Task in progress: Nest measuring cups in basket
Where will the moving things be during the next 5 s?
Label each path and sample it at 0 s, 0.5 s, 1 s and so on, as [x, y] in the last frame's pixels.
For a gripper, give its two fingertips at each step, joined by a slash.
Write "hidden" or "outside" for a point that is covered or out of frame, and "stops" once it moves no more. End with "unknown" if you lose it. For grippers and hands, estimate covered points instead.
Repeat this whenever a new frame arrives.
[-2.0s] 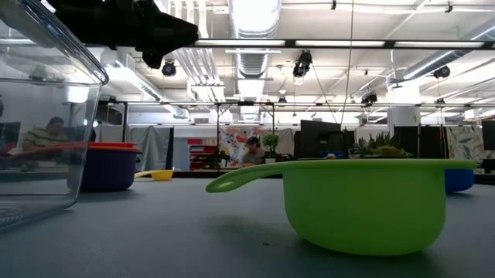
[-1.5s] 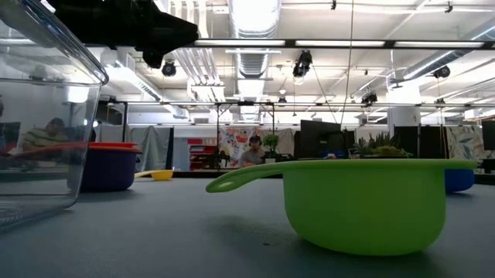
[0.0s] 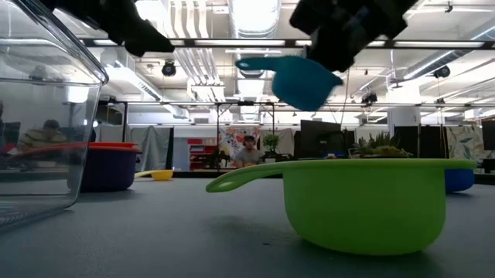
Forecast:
teal measuring cup: [298, 80] [260, 80] [236, 80] [231, 77] [232, 76] [232, 75] [200, 80] [153, 102] [121, 118] [114, 122] [99, 131]
robot's left gripper: [173, 50]/[169, 46] [194, 59]/[184, 53] [200, 66]/[190, 61] [200, 73]/[188, 67] [198, 69]/[194, 67] [194, 80]/[194, 80] [167, 91]/[167, 91] [113, 94]/[113, 94] [92, 102]/[92, 102] [88, 106]/[88, 106] [64, 119]/[60, 120]
robot's right gripper: [287, 82]/[287, 82] [249, 81]/[249, 81] [227, 84]/[227, 84] [226, 85]/[226, 85] [225, 83]/[225, 83] [226, 86]/[226, 86] [233, 55]/[231, 69] [240, 57]/[239, 68] stops

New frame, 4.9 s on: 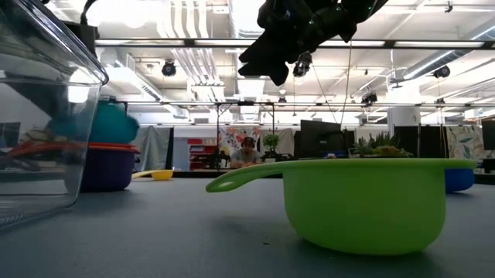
teal measuring cup: [101, 126] [92, 151] [92, 151] [92, 151] [92, 151] [92, 152] [93, 152] [118, 152] [157, 152] [188, 152] [213, 153]
purple measuring cup: [94, 169] [94, 169] [94, 169] [94, 169] [94, 169] [93, 169] [92, 170] [121, 170] [162, 170] [192, 170] [217, 169]
orange measuring cup: [92, 162] [92, 162] [92, 162] [92, 162] [92, 162] [91, 162] [91, 162] [119, 162] [160, 162] [190, 162] [214, 162]
red measuring cup: [91, 157] [91, 157] [91, 157] [91, 157] [91, 157] [91, 157] [91, 157] [118, 156] [157, 156] [188, 157] [213, 158]
robot's left gripper: [65, 119]/[64, 120] [88, 88]/[76, 89] [95, 82]/[92, 78] [105, 115]/[105, 114] [100, 142]/[100, 143] [70, 140]/[69, 139] [48, 149]/[48, 148] [73, 157]/[73, 154] [129, 169]/[129, 167] [170, 159]/[169, 157] [179, 154]/[179, 153]
robot's right gripper: [240, 60]/[239, 71] [240, 60]/[239, 71] [244, 70]/[242, 79] [245, 72]/[243, 81] [247, 76]/[245, 85] [247, 77]/[245, 85] [248, 74]/[244, 83] [253, 77]/[248, 85] [260, 86]/[254, 93] [268, 112]/[261, 118] [266, 140]/[261, 144]

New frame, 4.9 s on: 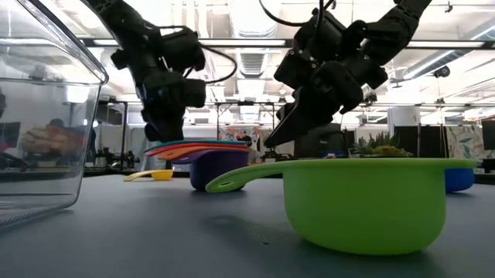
green measuring cup: [357, 201] [357, 201] [357, 201] [357, 201] [357, 201] [357, 201] [356, 199] [352, 192] [335, 168] [279, 112] [242, 97]
robot's left gripper: [183, 157]/[183, 155] [170, 127]/[171, 126] [168, 105]/[168, 103] [187, 47]/[187, 44] [185, 38]/[184, 35] [186, 19]/[185, 15] [186, 20]/[185, 16] [186, 20]/[185, 16] [186, 20]/[185, 16] [183, 25]/[182, 21] [173, 8]/[172, 5]
robot's right gripper: [267, 141]/[261, 145] [266, 139]/[262, 142] [274, 133]/[269, 136] [296, 114]/[296, 114] [313, 66]/[304, 74] [315, 85]/[290, 115] [340, 157]/[305, 174] [353, 170]/[316, 188] [309, 171]/[308, 171] [271, 78]/[271, 78] [229, 90]/[229, 90]

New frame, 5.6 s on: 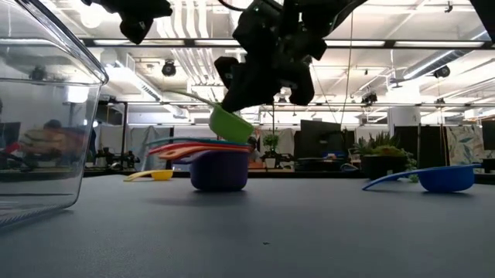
green measuring cup: [226, 122] [223, 126] [217, 140] [214, 149] stops
blue measuring cup: [439, 178] [439, 178] [439, 178] [439, 178] [439, 178] [439, 178] [439, 178] [439, 178] [439, 178] [421, 162] [339, 98]
robot's left gripper: [171, 13]/[169, 10] [172, 14]/[171, 10] [171, 15]/[170, 11] [168, 32]/[167, 28] [175, 42]/[174, 39] [184, 32]/[183, 29] [191, 46]/[190, 43] [198, 45]/[197, 42] [187, 52]/[186, 50] [172, 41]/[171, 38] [173, 40]/[172, 37]
robot's right gripper: [220, 110]/[220, 110] [217, 113]/[217, 113] [218, 117]/[214, 114] [255, 97]/[250, 98] [326, 110]/[320, 113] [397, 113]/[393, 118] [422, 154]/[413, 157] [440, 164]/[439, 167] [451, 180]/[454, 182] [444, 180]/[445, 180] [327, 93]/[327, 93]

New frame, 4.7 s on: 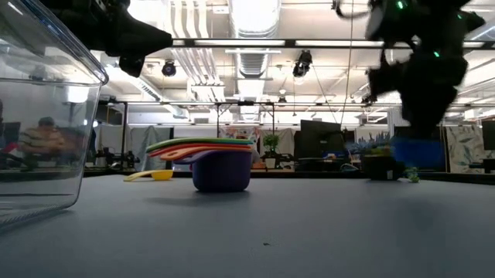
blue measuring cup: [410, 151] [292, 63] [265, 90] [238, 117] [211, 144] stops
robot's left gripper: [173, 42]/[172, 40] [174, 40]/[173, 37] [167, 42]/[166, 39] [164, 49]/[163, 46] [165, 52]/[164, 50] [164, 69]/[164, 66] [159, 100]/[160, 99] [168, 125]/[176, 123] [157, 157]/[167, 159] [145, 165]/[158, 169] [143, 167]/[154, 173]
robot's right gripper: [412, 158]/[412, 158] [293, 72]/[293, 72] [233, 103]/[233, 103] [226, 123]/[226, 123] [222, 119]/[222, 119] [226, 100]/[226, 101] [235, 110]/[235, 110] [288, 80]/[288, 81] [312, 96]/[312, 97] stops

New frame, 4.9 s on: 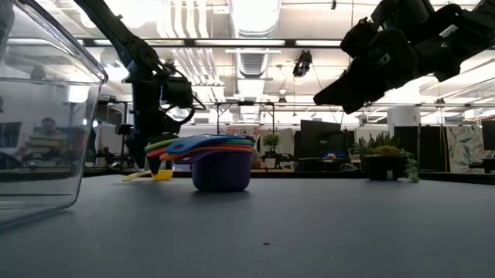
robot's left gripper: [142, 167]/[154, 173] [142, 168]/[152, 173] [146, 159]/[153, 163] [161, 165]/[167, 170] [164, 168]/[168, 172] [165, 169]/[167, 170] [166, 167]/[166, 167] [179, 158]/[180, 158] [170, 167]/[176, 170] [167, 165]/[173, 169] [165, 136]/[171, 138]

